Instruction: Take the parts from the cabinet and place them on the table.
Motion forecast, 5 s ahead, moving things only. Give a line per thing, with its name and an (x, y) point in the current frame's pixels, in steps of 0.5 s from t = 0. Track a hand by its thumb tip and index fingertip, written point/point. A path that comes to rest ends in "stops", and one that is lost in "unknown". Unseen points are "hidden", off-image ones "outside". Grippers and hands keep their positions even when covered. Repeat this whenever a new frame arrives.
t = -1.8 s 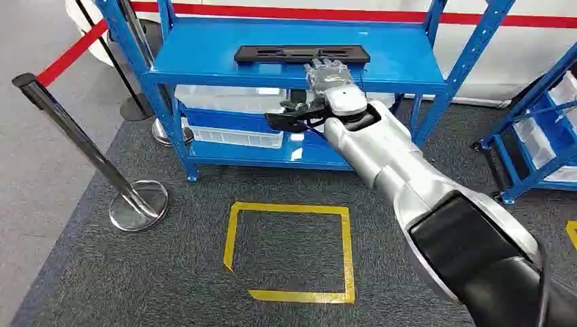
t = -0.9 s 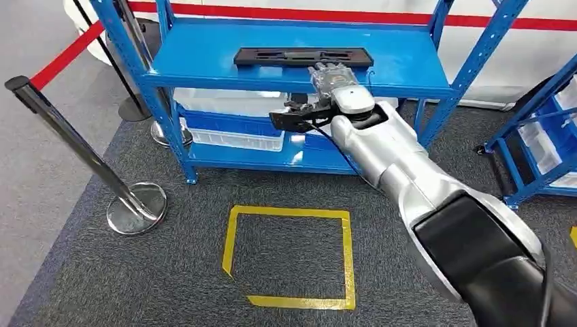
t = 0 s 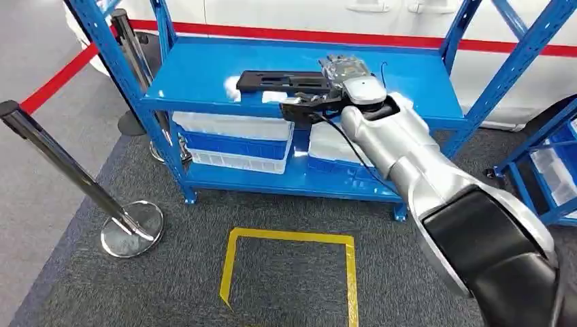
black license plate holder: (309, 82) (306, 86) (298, 88) (298, 89) (298, 91) (294, 97) (296, 104) (287, 111) (298, 117) (298, 126) (294, 134)
five-fingered robot hand: (323, 69)/(322, 59) (314, 72)/(316, 62) (299, 81)/(305, 72) (259, 119)/(266, 110) (232, 148)/(239, 140) (231, 149)/(238, 140) (230, 149)/(237, 141) (239, 133)/(246, 123) (244, 136)/(252, 127) (244, 141)/(252, 132) (250, 140)/(257, 131)

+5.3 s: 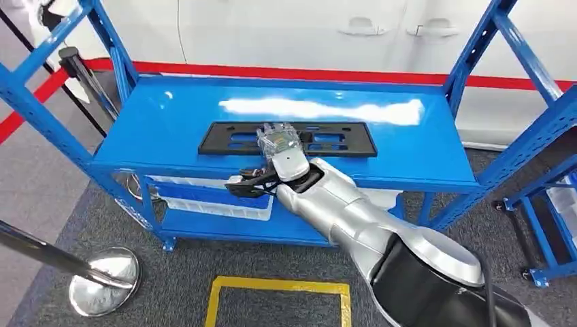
black license plate holder: (288, 139) (298, 147) (298, 155) (296, 157) (301, 159) (300, 160) (291, 162) (297, 165) (288, 91) (291, 70) (294, 49)
five-fingered robot hand: (259, 134)/(266, 125) (278, 139)/(285, 130) (282, 149)/(290, 140) (284, 152)/(291, 143) (283, 154)/(291, 145) (284, 156)/(290, 147) (288, 170)/(291, 159) (288, 167)/(290, 156) (278, 95)/(277, 79) (283, 75)/(281, 58) (289, 55)/(285, 37)

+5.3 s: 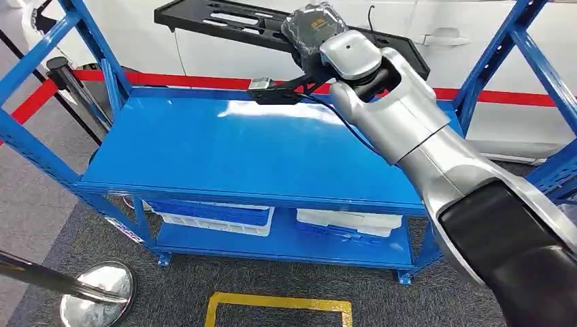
black license plate holder: (296, 36) (299, 31) (303, 25) (306, 22) (308, 22) (310, 22) (315, 23) (314, 22) (322, 22) stops
five-fingered robot hand: (292, 43)/(288, 24) (296, 38)/(291, 18) (299, 32)/(295, 12) (302, 29)/(297, 8) (305, 29)/(299, 9) (308, 30)/(302, 9) (311, 30)/(307, 10) stops

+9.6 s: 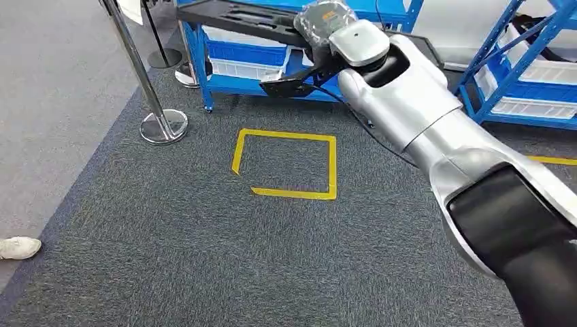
black license plate holder: (311, 31) (317, 29) (308, 35) (306, 34) (309, 29) (317, 24) (339, 25) (346, 38) (379, 42) (410, 48) (397, 41)
five-fingered robot hand: (304, 39)/(298, 20) (310, 37)/(306, 18) (300, 42)/(296, 24) (298, 41)/(293, 23) (299, 35)/(294, 17) (305, 29)/(300, 11) (326, 31)/(320, 13) (333, 44)/(327, 26) (362, 49)/(356, 31) (392, 53)/(387, 35) (379, 46)/(374, 29)
human hand: outside outside outside outside outside (60, 32)/(49, 42) (126, 19)/(115, 27) (187, 7)/(178, 15) (246, 1)/(238, 5) (298, 1)/(291, 5) outside

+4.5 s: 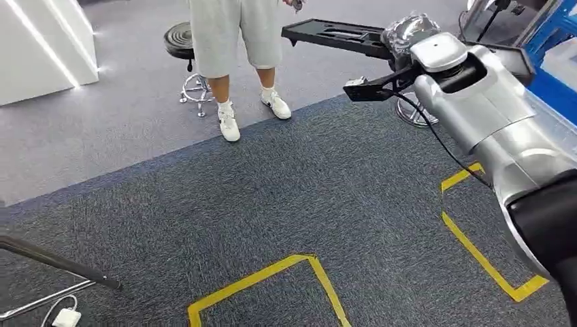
black license plate holder: (410, 48) (397, 41) (383, 33) (370, 26) (365, 30) (369, 28) (370, 31) (373, 32) (376, 33) (380, 40) (383, 48)
five-fingered robot hand: (392, 53)/(387, 35) (379, 46)/(374, 29) (366, 39)/(360, 22) (352, 33)/(347, 15) (348, 36)/(343, 18) (351, 35)/(345, 17) (352, 37)/(346, 19) (354, 38)/(349, 20) (357, 40)/(352, 22) (362, 47)/(357, 29) (367, 55)/(362, 36)
human hand: (298, 1)/(291, 5) outside outside outside (562, 62)/(545, 61) outside outside outside outside outside outside

